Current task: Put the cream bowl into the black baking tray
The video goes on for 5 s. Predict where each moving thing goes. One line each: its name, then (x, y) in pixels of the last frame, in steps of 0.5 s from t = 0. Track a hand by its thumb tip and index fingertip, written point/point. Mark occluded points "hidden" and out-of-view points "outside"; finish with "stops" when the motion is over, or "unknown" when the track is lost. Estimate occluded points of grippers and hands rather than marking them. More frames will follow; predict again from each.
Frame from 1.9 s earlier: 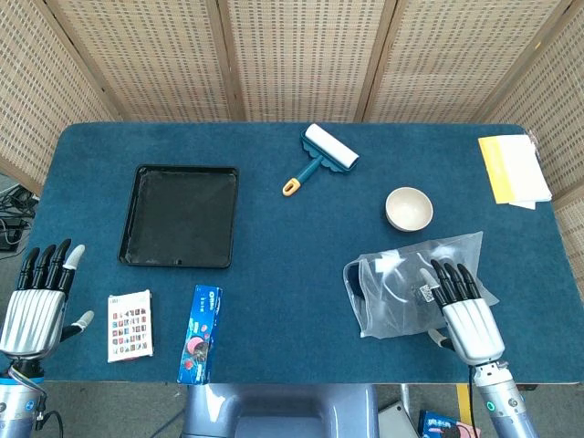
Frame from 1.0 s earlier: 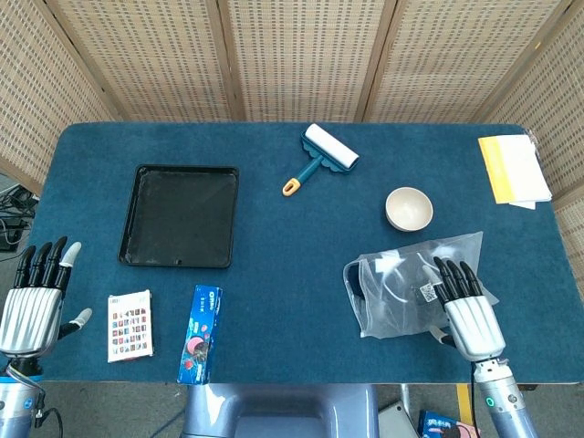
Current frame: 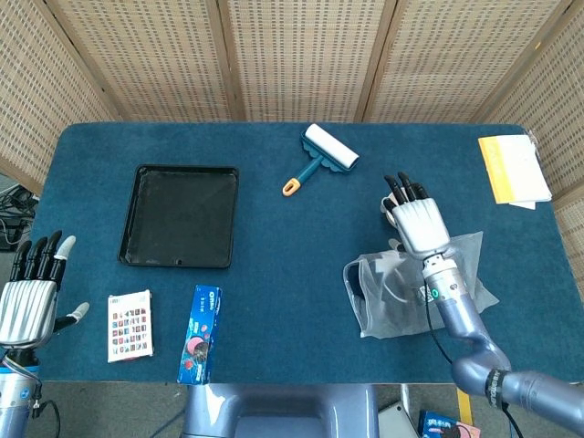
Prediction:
cream bowl: (409, 209) (409, 209) (409, 209) (409, 209) (409, 209) (409, 209) (408, 208) (400, 205) (366, 203) (312, 214) (294, 220)
left robot hand: (87, 305)/(73, 237) (86, 304)/(72, 236) (88, 304)/(76, 238) (90, 304)/(79, 237) (91, 304)/(81, 237) (93, 304)/(83, 238) (95, 305)/(86, 239) (95, 305)/(86, 239) (93, 304)/(81, 237) stops
right robot hand: (391, 241)/(384, 201) (397, 231)/(393, 193) (403, 235)/(402, 199) (407, 237)/(407, 203) (404, 234)/(405, 205) (404, 232)/(405, 208) (403, 231)/(404, 209) (395, 230)/(395, 208) (365, 230)/(360, 208) (314, 241)/(306, 215) (299, 247)/(287, 222)

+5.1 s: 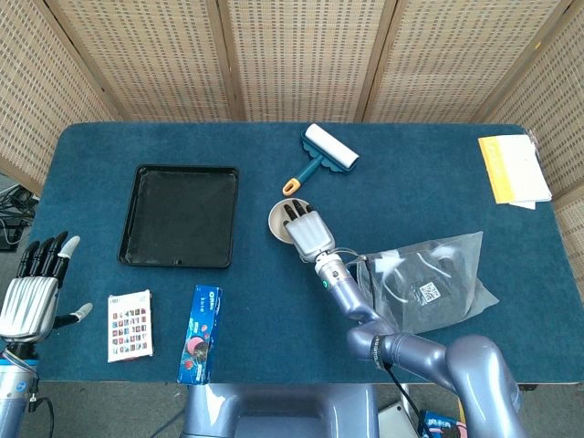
cream bowl: (292, 221) (293, 221) (293, 221) (293, 221) (293, 221) (293, 221) (293, 221) (293, 221) (294, 224) (273, 210) (216, 203)
left robot hand: (90, 305)/(78, 237) (91, 305)/(78, 237) (100, 309)/(93, 242) (118, 304)/(119, 239) (161, 266)/(174, 212) (220, 244)/(235, 211) (267, 238)/(275, 220) (281, 236)/(288, 223) (283, 238)/(290, 225) (262, 227)/(269, 213) (204, 221)/(210, 206)
right robot hand: (298, 248)/(285, 223) (308, 245)/(286, 195) (390, 268)/(376, 203) (438, 293)/(445, 232) (443, 294)/(453, 233) (452, 289)/(468, 227) (459, 286)/(480, 223) (461, 285)/(483, 221) (459, 285)/(482, 221) (459, 285)/(482, 222) (454, 289)/(476, 225)

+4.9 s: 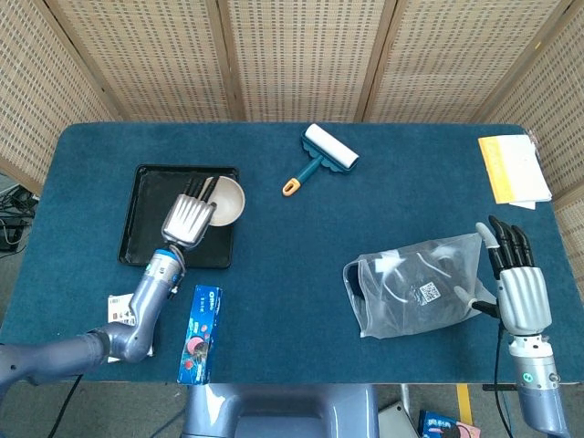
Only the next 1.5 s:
cream bowl: (221, 201) (196, 213) (189, 218) (189, 218)
left robot hand: (209, 219)/(215, 204) (185, 231)/(190, 214) (178, 243)/(187, 203) (133, 270)/(130, 212)
right robot hand: (455, 288)/(477, 224) (450, 291)/(469, 228) (446, 293)/(464, 230) (442, 297)/(455, 234)

